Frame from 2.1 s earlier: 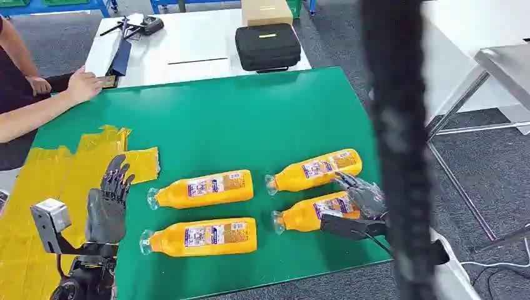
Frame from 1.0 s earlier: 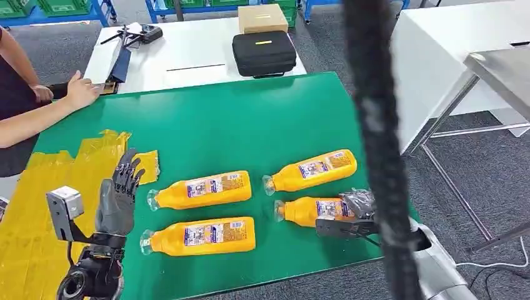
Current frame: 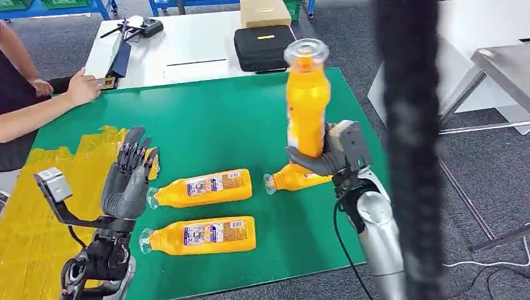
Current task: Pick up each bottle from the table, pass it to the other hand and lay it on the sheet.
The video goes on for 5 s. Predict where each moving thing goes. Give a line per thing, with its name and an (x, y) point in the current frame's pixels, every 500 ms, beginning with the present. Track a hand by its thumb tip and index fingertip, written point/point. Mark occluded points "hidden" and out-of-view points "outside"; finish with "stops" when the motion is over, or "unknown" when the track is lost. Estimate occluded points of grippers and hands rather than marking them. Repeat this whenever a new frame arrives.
orange detergent bottle: (307, 109) (222, 136) (186, 153) (172, 153) (173, 154) (174, 155) (134, 152) (65, 157) (52, 181) (63, 203) (74, 224)
left robot hand: (142, 168)/(139, 128) (187, 163)/(166, 110) (185, 158)/(171, 110) (184, 150)/(163, 109) (186, 150)/(169, 117) (188, 149)/(174, 124) (162, 145)/(136, 118) (101, 160)/(70, 123) (75, 197)/(66, 151) (92, 209)/(85, 167) (108, 221)/(104, 183)
right robot hand: (287, 150)/(298, 133) (225, 176)/(240, 148) (208, 190)/(217, 147) (195, 192)/(197, 147) (193, 193)/(198, 149) (190, 194)/(199, 151) (192, 202)/(193, 149) (204, 213)/(198, 166) (207, 225)/(200, 176) (207, 240)/(204, 194) (207, 256)/(208, 212)

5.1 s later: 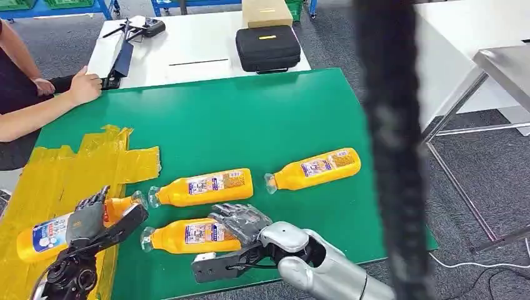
orange detergent bottle: (203, 236) (203, 236) (202, 235) (197, 240) (196, 240) (216, 214) (240, 179) (222, 161) (199, 157) (189, 163) (189, 163)
left robot hand: (112, 224)/(108, 186) (104, 201)/(96, 170) (95, 174)/(84, 151) (90, 165)/(83, 138) (83, 157)/(82, 131) (74, 160)/(82, 142) (81, 172)/(71, 154) (135, 160)/(120, 139) (174, 147)/(156, 122) (178, 145)/(158, 120) (187, 147)/(171, 122)
right robot hand: (207, 259)/(209, 215) (208, 257)/(217, 211) (209, 254)/(214, 206) (208, 259)/(207, 215) (212, 261)/(207, 220) (235, 246)/(232, 206) (250, 219)/(256, 178) (232, 203)/(241, 158) (210, 198)/(219, 150) (199, 201)/(209, 155) (198, 201)/(209, 154)

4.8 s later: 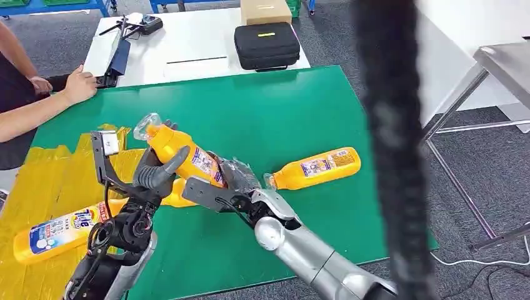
orange detergent bottle: (189, 163) (190, 163) (190, 162) (194, 167) (167, 149) (93, 118) (60, 115) (75, 139) (84, 161) (95, 168) (99, 169)
left robot hand: (186, 148)/(169, 122) (188, 146)/(175, 123) (189, 144)/(180, 125) (193, 147)/(185, 128) (163, 131)/(151, 109) (97, 103)/(66, 90) (81, 105)/(48, 95) (120, 143)/(109, 115) (126, 173)/(129, 144) (128, 179)/(135, 151) (129, 157)/(122, 136)
right robot hand: (199, 201)/(209, 154) (198, 201)/(208, 154) (197, 201)/(208, 153) (195, 204)/(206, 150) (197, 205)/(209, 152) (202, 207)/(212, 156) (203, 209)/(211, 158) (202, 211)/(208, 159) (198, 213)/(201, 162) (194, 216)/(194, 166) (210, 208)/(214, 160)
human hand on the right: (82, 65)/(97, 80) (82, 66)/(97, 79) (82, 66)/(98, 79) (69, 65)/(86, 78) (66, 65)/(83, 78) (68, 65)/(84, 78) (59, 101)/(69, 120) (43, 195)/(31, 227) outside outside outside

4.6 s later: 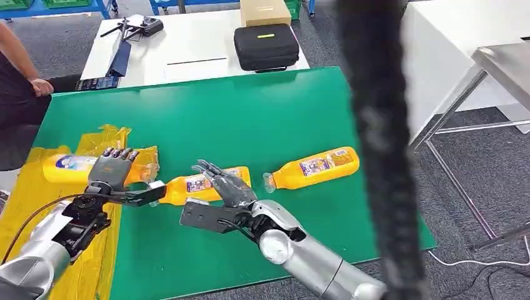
orange detergent bottle: (98, 169) (100, 170) (98, 158) (92, 130) (86, 101) (82, 84) (80, 85) (80, 86) (81, 87) stops
orange detergent bottle: (203, 186) (209, 185) (212, 184) stops
left robot hand: (128, 180)/(136, 151) (129, 152)/(119, 132) (119, 134)/(100, 118) (90, 133)/(79, 112) (61, 131)/(57, 106) (46, 131)/(48, 102) (43, 133)/(51, 99) (42, 132)/(57, 100) (44, 130)/(67, 104) (47, 128)/(74, 103) (58, 122)/(96, 103)
right robot hand: (193, 217)/(193, 167) (215, 206)/(219, 158) (227, 200)/(232, 153) (226, 201)/(228, 154) (224, 203)/(223, 154) (229, 210)/(223, 162) (229, 210)/(223, 168) (223, 206)/(222, 169) stops
human hand on the right: outside outside (74, 95)/(80, 105) (78, 98)/(86, 109) (83, 100)/(92, 112) (79, 98)/(91, 113) (63, 85)/(80, 100) (56, 80)/(76, 93) (57, 82)/(77, 94) (60, 83)/(79, 95) (63, 83)/(81, 96)

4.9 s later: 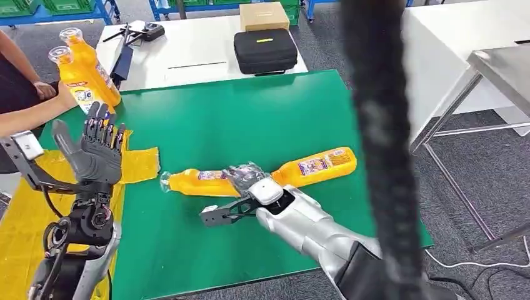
orange detergent bottle: (312, 168) (314, 168) (316, 167) (322, 165) (322, 165) (322, 165) (323, 165) (323, 165) (323, 165) (322, 165) (314, 169)
left robot hand: (57, 122)/(95, 103) (60, 121)/(98, 103) (63, 120)/(101, 103) (48, 128)/(89, 105) (45, 128)/(87, 105) (45, 136)/(85, 112) (45, 146)/(84, 122) (46, 151)/(86, 127) (48, 147)/(89, 123) (53, 142)/(93, 119) (59, 138)/(98, 117)
right robot hand: (222, 206)/(223, 172) (228, 209)/(230, 173) (233, 211)/(236, 175) (243, 205)/(241, 154) (244, 196)/(245, 143) (286, 191)/(286, 139) (337, 187)/(335, 137) (368, 181)/(364, 134) (360, 177)/(359, 134) (345, 178)/(346, 140) (328, 182)/(327, 149)
human hand on the right: (62, 83)/(80, 96) (64, 84)/(81, 97) (67, 85)/(83, 97) (64, 84)/(80, 94) (64, 84)/(80, 94) (64, 83)/(80, 93) (64, 83)/(80, 93) (64, 83)/(81, 93) (65, 83)/(81, 93) (62, 92)/(78, 102) (104, 126)/(117, 127)

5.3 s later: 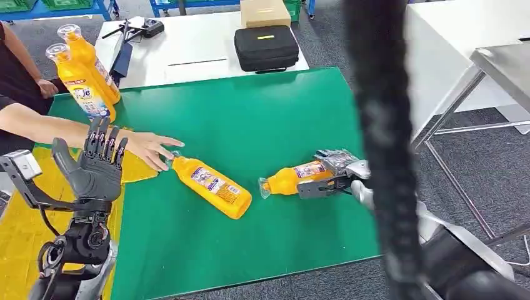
orange detergent bottle: (211, 186) (207, 192) (204, 199) stops
orange detergent bottle: (306, 177) (306, 177) (306, 176) (314, 137) (315, 89) (231, 82) (203, 86) (184, 107) (161, 133) (167, 140) (164, 133)
left robot hand: (57, 139)/(96, 119) (56, 141)/(95, 120) (56, 142)/(94, 122) (55, 143)/(91, 124) (69, 138)/(97, 119) (174, 128)/(170, 90) (203, 131)/(180, 86) (197, 132)/(168, 91) (187, 133)/(157, 97) (159, 120)/(146, 94) (171, 122)/(152, 92)
right robot hand: (316, 187)/(315, 156) (318, 188)/(318, 158) (319, 190)/(322, 161) (319, 164)/(327, 137) (307, 131)/(321, 106) (230, 133)/(246, 105) (210, 137)/(226, 106) (198, 156)/(213, 119) (184, 180)/(199, 135) (192, 186)/(205, 141) (189, 180)/(202, 134)
human hand on the right: (172, 157)/(184, 144) (125, 138)/(137, 135) (78, 118)/(90, 126) (71, 108)/(91, 118) (78, 102)/(104, 110) (77, 100)/(93, 109) (66, 83)/(82, 96) (62, 79)/(80, 92) stops

